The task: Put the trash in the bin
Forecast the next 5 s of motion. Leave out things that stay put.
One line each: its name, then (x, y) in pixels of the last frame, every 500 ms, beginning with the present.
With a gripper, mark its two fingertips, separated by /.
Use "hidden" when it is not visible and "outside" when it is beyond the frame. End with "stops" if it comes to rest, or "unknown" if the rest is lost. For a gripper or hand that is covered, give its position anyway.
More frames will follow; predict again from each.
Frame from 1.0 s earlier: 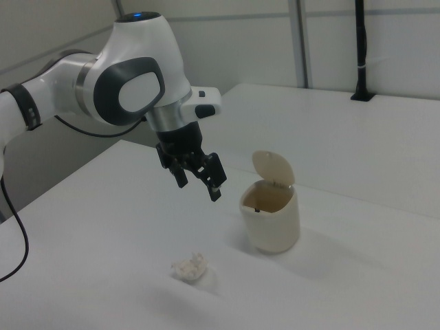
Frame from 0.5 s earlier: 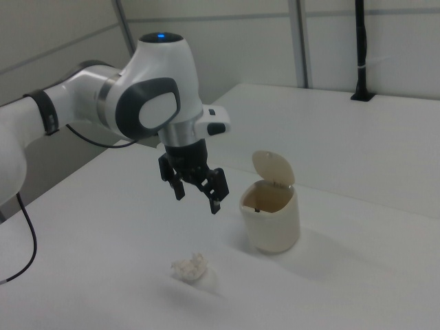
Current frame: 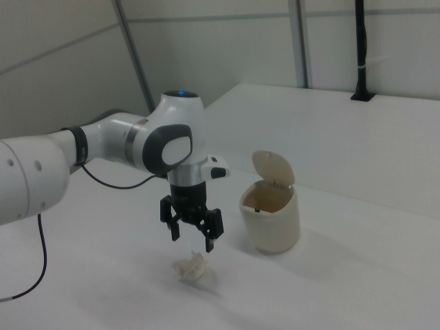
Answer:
crumpled white paper: (190, 267) (191, 268) (194, 263) (210, 231) (227, 197) hidden hidden hidden hidden hidden hidden
gripper: (209, 249)/(178, 239) (212, 270)/(190, 265) (203, 269)/(199, 269) (217, 235)/(215, 235) (255, 188)/(254, 187) (262, 196)/(253, 192) (260, 191)/(232, 178) (242, 193)/(208, 179) (236, 208)/(201, 197) (232, 211)/(197, 202) (232, 211)/(197, 202)

